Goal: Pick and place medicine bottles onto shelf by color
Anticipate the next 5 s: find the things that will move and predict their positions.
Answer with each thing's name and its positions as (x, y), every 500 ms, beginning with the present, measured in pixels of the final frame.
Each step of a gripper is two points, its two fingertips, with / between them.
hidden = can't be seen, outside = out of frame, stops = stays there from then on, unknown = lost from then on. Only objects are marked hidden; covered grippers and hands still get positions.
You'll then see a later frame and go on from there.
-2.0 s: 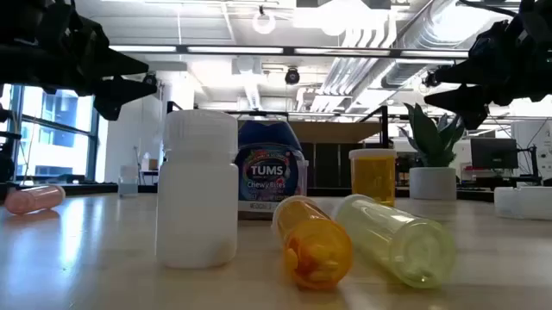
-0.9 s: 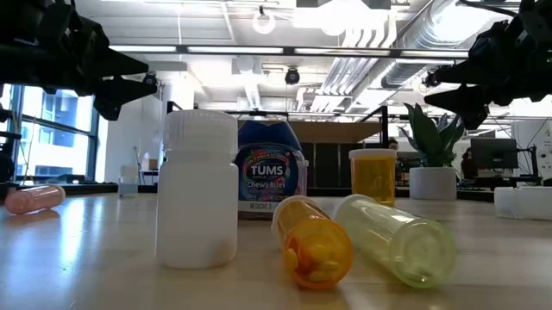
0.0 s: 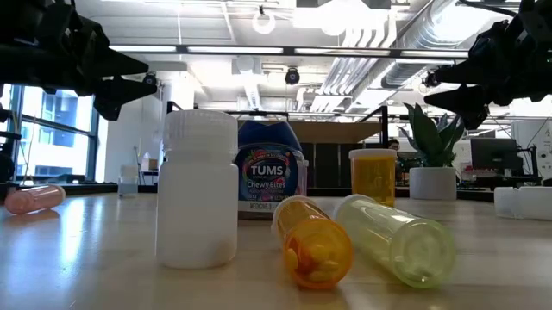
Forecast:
robot's left gripper: (157, 89)/(149, 71) (157, 89)/(149, 69) (156, 102)/(153, 77) (161, 70)/(155, 37) (186, 8)/outside (232, 25)/outside (264, 60)/(261, 37) (286, 100)/(289, 81) (281, 142)/(284, 133) (269, 155)/(270, 152) (268, 173)/(268, 171)

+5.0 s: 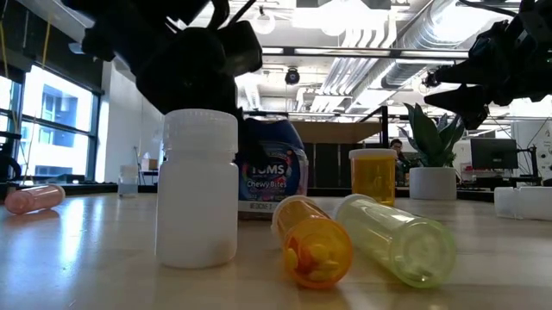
TUMS bottle with blue cap: (270, 169) (273, 122) (255, 50) (221, 62) (215, 84) (216, 109) stops
robot's left gripper: (268, 173)/(268, 171) (277, 123)/(277, 115) (252, 54)/(253, 47) (215, 65)/(215, 64) (217, 83)/(218, 81) (217, 108)/(218, 105) (215, 110)/(217, 106) (212, 109)/(215, 105) (208, 79)/(213, 73) (213, 36)/(217, 21) (230, 20)/outside

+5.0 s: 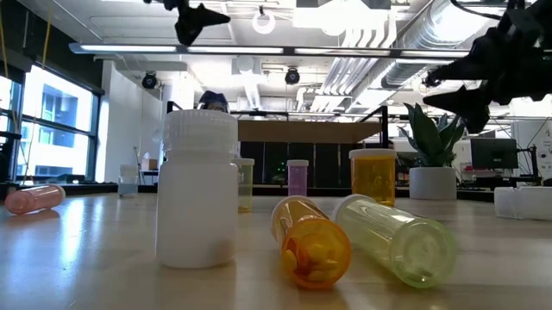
robot's left gripper: (230, 20)/outside (235, 39)/(234, 9) (229, 25)/outside (192, 18)/outside (156, 13)/outside (151, 4)/outside (145, 14)/outside (144, 18)/outside stops
robot's right gripper: (428, 79)/(422, 102) (423, 40)/(418, 66) outside/(418, 23) outside/(383, 21) outside/(355, 23) (331, 13)/(334, 39) (314, 75)/(318, 92) (292, 119)/(299, 130) (272, 109)/(281, 123) (286, 122)/(291, 131) (286, 154)/(291, 160)

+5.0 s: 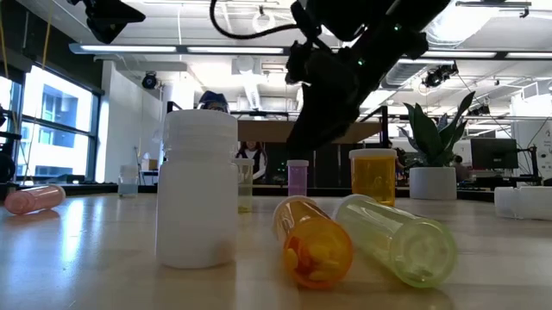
purple pill bottle: (298, 183) (298, 183) (297, 183) (297, 183) (290, 176) (277, 156) (261, 102) (271, 79) (287, 93) (296, 116) (303, 119)
robot's left gripper: (145, 19)/outside (145, 19)/outside (150, 17)/outside (152, 18)/outside (153, 19)/outside (153, 20)/outside (158, 30)/(156, 10) (166, 38)/(167, 22) (169, 37)/(174, 25) (161, 53)/(171, 45) (156, 58)/(167, 51)
robot's right gripper: (286, 154)/(291, 160) (291, 170)/(297, 175) (295, 173)/(298, 176) (294, 173)/(298, 176) (294, 173)/(298, 176) (266, 136)/(271, 142) (250, 83)/(256, 89) (269, 64)/(274, 68) (293, 91)/(298, 94) (293, 111)/(298, 113) (300, 115)/(305, 116)

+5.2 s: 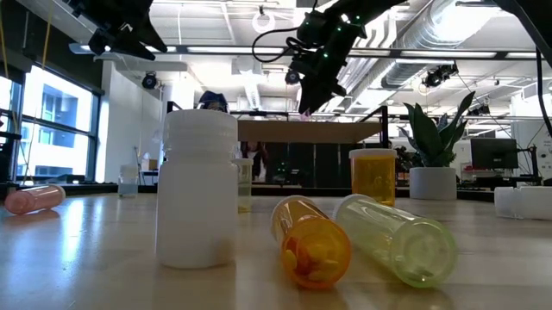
small clear pill bottle: (128, 182) (128, 182) (128, 182) (128, 182) (128, 182) (128, 182) (128, 182) (128, 182) (128, 182) (128, 182) (133, 152)
robot's left gripper: (156, 58)/(166, 52) (152, 63)/(164, 56) (138, 78)/(153, 72) (123, 87)/(140, 81) (117, 115)/(125, 110) (128, 133)/(122, 132) (131, 146)/(127, 148) (127, 167)/(124, 171) (133, 171)/(132, 176) (134, 173)/(134, 175) (131, 159)/(132, 161)
robot's right gripper: (301, 115)/(306, 117) (299, 115)/(309, 119) (298, 113)/(308, 117) (298, 87)/(308, 92) (305, 72)/(315, 77) stops

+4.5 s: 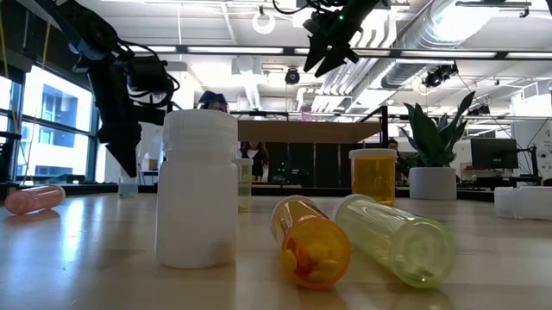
small clear pill bottle: (128, 182) (133, 152) (142, 122) (166, 97) (189, 72) (198, 82) (203, 100) (204, 108) stops
robot's left gripper: (134, 173)/(134, 175) (131, 159)/(132, 161) (145, 111)/(149, 113) (161, 59)/(166, 58) (191, 59)/(196, 54) (204, 87)/(208, 84) (205, 101)/(210, 99) (205, 103)/(210, 101) (204, 103)/(211, 100) (199, 80)/(207, 76) (186, 43)/(194, 36)
robot's right gripper: (305, 72)/(315, 77) (305, 72)/(315, 77) (305, 72)/(314, 77) (305, 72)/(314, 77) (305, 72)/(315, 77) (305, 72)/(314, 77) (305, 72)/(314, 77) (305, 72)/(314, 77) (306, 73)/(315, 78) (310, 60)/(319, 66) (328, 50)/(336, 57)

